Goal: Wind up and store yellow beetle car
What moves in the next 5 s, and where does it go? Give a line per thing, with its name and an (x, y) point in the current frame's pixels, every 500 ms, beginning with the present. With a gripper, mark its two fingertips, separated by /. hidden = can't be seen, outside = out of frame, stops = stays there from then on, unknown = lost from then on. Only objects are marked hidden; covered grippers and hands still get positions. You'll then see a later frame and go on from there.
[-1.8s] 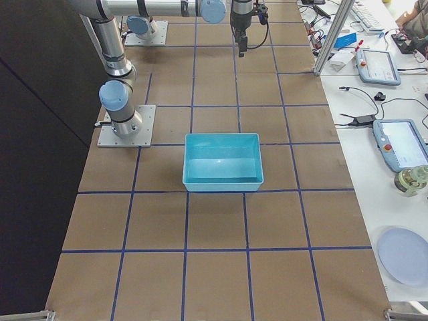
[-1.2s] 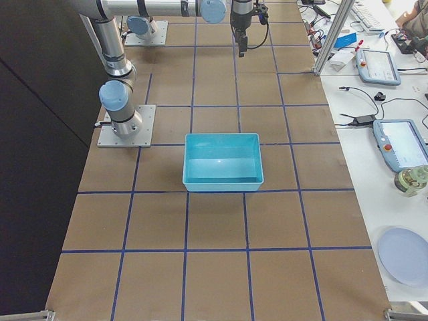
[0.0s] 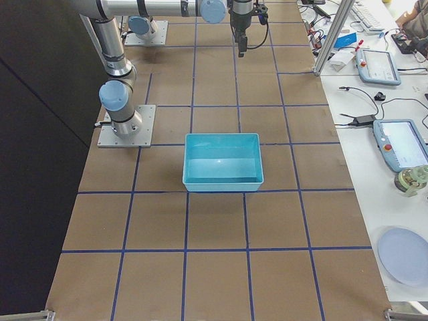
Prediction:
robot's left gripper: (242, 10)/(230, 13) (245, 25)/(231, 25) (249, 29)/(236, 29) (249, 33)/(236, 33) (248, 33)/(236, 33) (246, 33)/(238, 33) stops

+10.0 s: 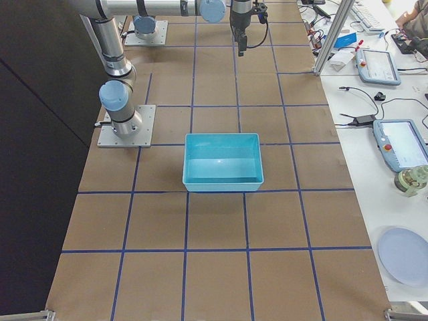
robot's left gripper: (242, 26)/(236, 26) (242, 26)/(236, 26) (242, 26)/(236, 25) (241, 25)/(236, 25) (241, 25)/(235, 25) (245, 20)/(232, 20) (245, 5)/(232, 5) outside outside stops

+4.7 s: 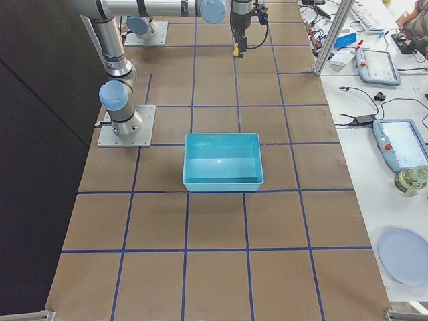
yellow beetle toy car: (237, 49) (237, 54) (237, 58) stops
robot's right gripper: (237, 43)/(240, 56) (237, 43)/(240, 56) (237, 43)/(240, 56) (237, 43)/(240, 56) (236, 43)/(240, 57) (236, 43)/(240, 57) (238, 38)/(244, 51) (240, 34)/(251, 43) (237, 42)/(251, 48) (234, 46)/(248, 49) (231, 49)/(245, 52)

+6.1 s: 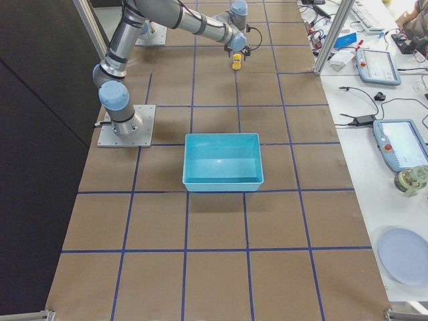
yellow beetle toy car: (237, 61) (237, 61) (241, 58) (247, 53) (254, 56) (259, 68) (254, 88) (241, 111) (229, 134) (222, 146) (218, 153)
robot's right gripper: (229, 56)/(243, 59) (231, 57)/(242, 59) (234, 57)/(241, 58) (242, 50)/(249, 51) (251, 50)/(259, 51) (257, 63)/(264, 66) (257, 88)/(262, 94) (241, 113)/(245, 121) (227, 128)/(229, 136) (222, 147)/(223, 155) (217, 151)/(218, 159)

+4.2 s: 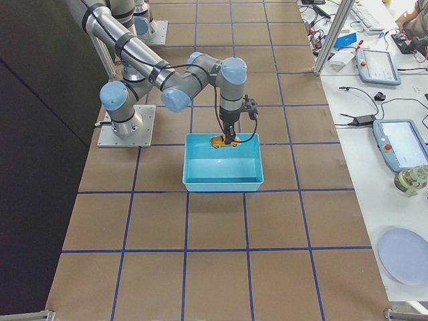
yellow beetle toy car: (225, 142) (221, 149) (217, 156) (214, 160) (212, 162) (210, 165) (209, 166) stops
robot's right gripper: (226, 135)/(227, 144) (220, 149)/(221, 157) (216, 152)/(216, 160) (217, 153)/(217, 161) (214, 156)/(213, 164) (212, 158)/(211, 167) (211, 159)/(210, 168) (212, 156)/(210, 170) (218, 150)/(216, 167) (231, 116)/(230, 132) (238, 72)/(238, 87)

